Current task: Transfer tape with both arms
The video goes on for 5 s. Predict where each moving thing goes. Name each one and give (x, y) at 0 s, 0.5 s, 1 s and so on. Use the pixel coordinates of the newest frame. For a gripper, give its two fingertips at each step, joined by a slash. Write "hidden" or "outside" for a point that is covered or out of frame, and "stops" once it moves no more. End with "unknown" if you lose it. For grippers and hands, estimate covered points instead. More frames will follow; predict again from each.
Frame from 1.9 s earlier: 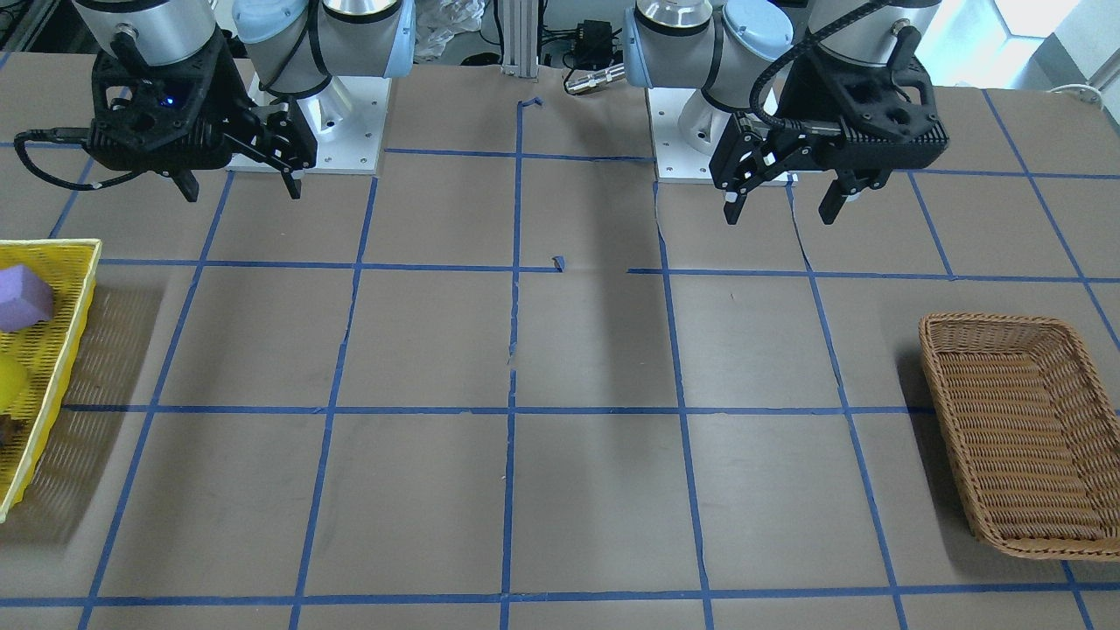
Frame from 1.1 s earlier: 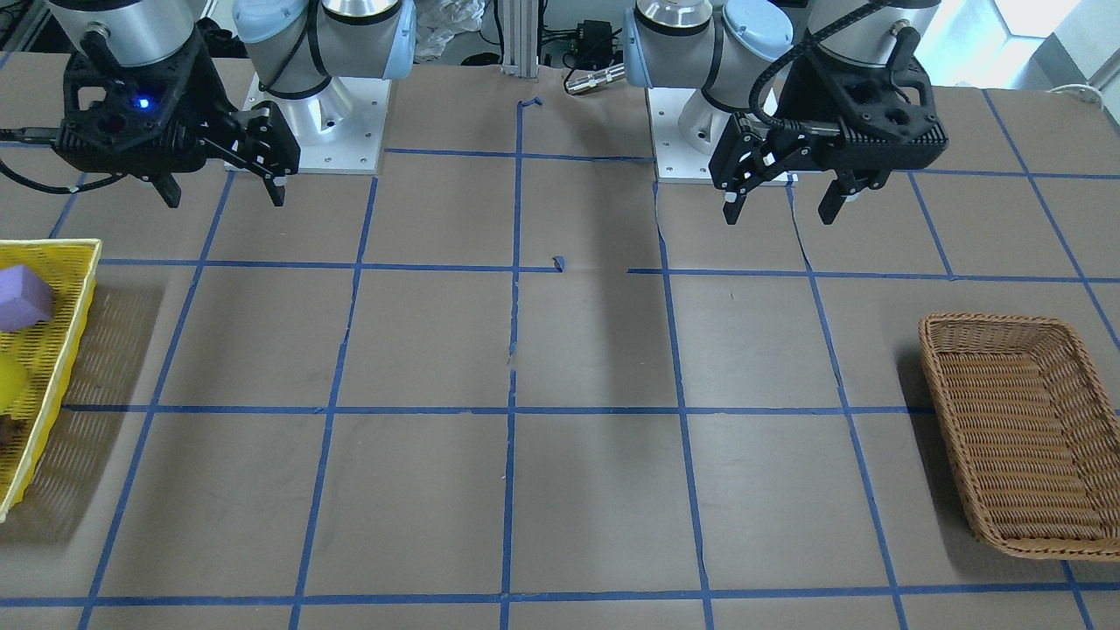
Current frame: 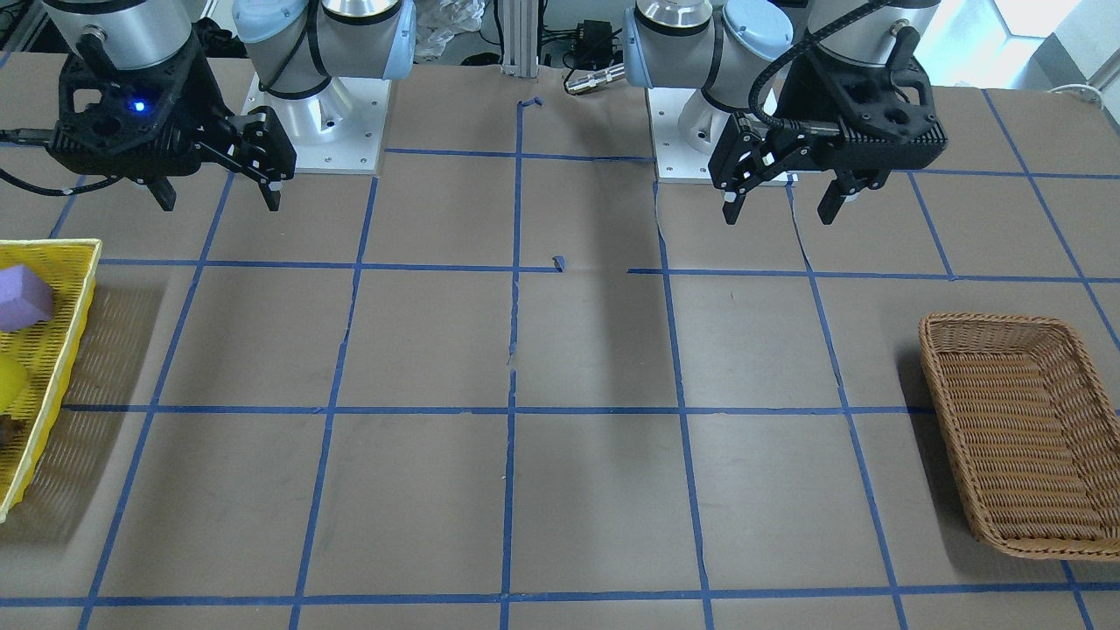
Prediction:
yellow tape roll: (2, 380) (2, 380) (2, 380) (2, 380) (2, 380) (2, 380) (2, 380) (2, 380) (23, 377) (48, 373) (147, 371)
robot's right gripper: (270, 204)/(173, 204) (267, 210)/(169, 210) (144, 247)/(43, 235) outside outside outside outside outside outside outside (224, 402)/(211, 394)

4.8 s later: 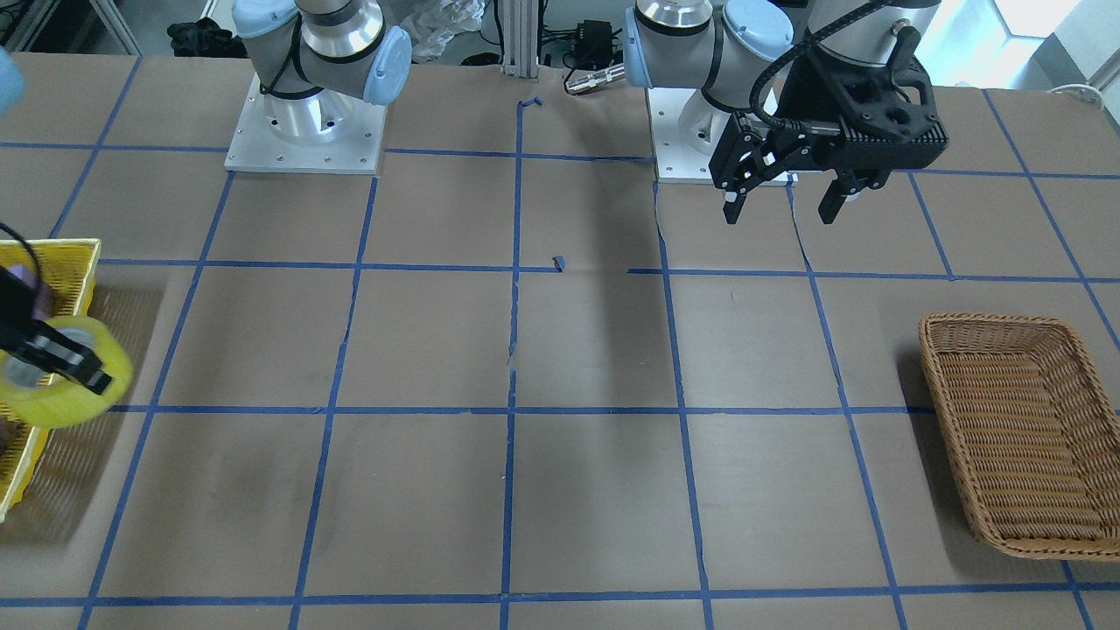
yellow tape roll: (65, 371) (304, 370) (469, 364) (493, 350) (509, 339) (511, 332) (514, 326) stops
robot's left gripper: (818, 218)/(732, 218) (820, 218)/(733, 218) (821, 218)/(735, 219) (822, 217)/(736, 218) (820, 212)/(734, 213) (816, 208)/(730, 209) (810, 213)/(726, 215) (712, 242)/(634, 250) (585, 279)/(518, 288) (569, 301)/(508, 309) (567, 315)/(509, 323)
robot's right gripper: (117, 388)/(103, 382) (396, 407)/(384, 397) (508, 369)/(497, 359) (536, 357)/(525, 349) (540, 344)/(529, 336) (555, 347)/(524, 325) (496, 385)/(439, 350) (342, 333)/(272, 303) (318, 249)/(235, 232) (327, 220)/(241, 211) (325, 219)/(237, 217)

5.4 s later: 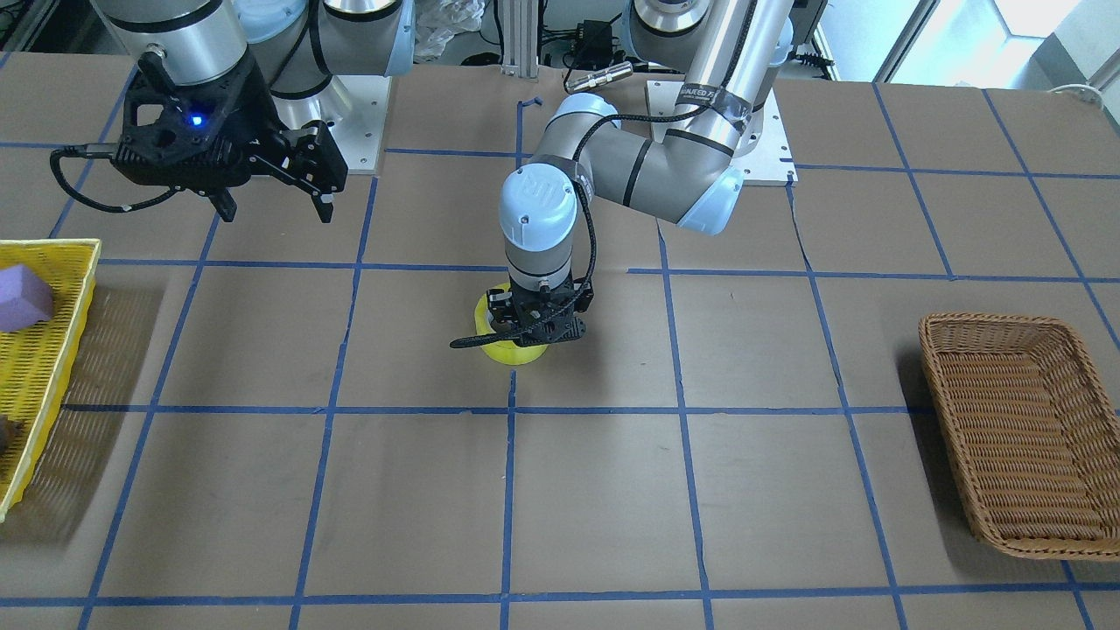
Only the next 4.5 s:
yellow tape roll: (515, 324) (596, 330) (678, 336) (760, 343) (862, 378) (964, 415) (1017, 434) stops
robot's left gripper: (564, 317)/(516, 324) (554, 322)/(540, 324) (654, 334)/(638, 335) (868, 349)/(851, 348) (1043, 385)/(1026, 382) (1069, 431)/(1053, 427) (1082, 447)/(1045, 439) (1067, 447)/(983, 432) (907, 322)/(827, 322) (817, 218)/(734, 224)

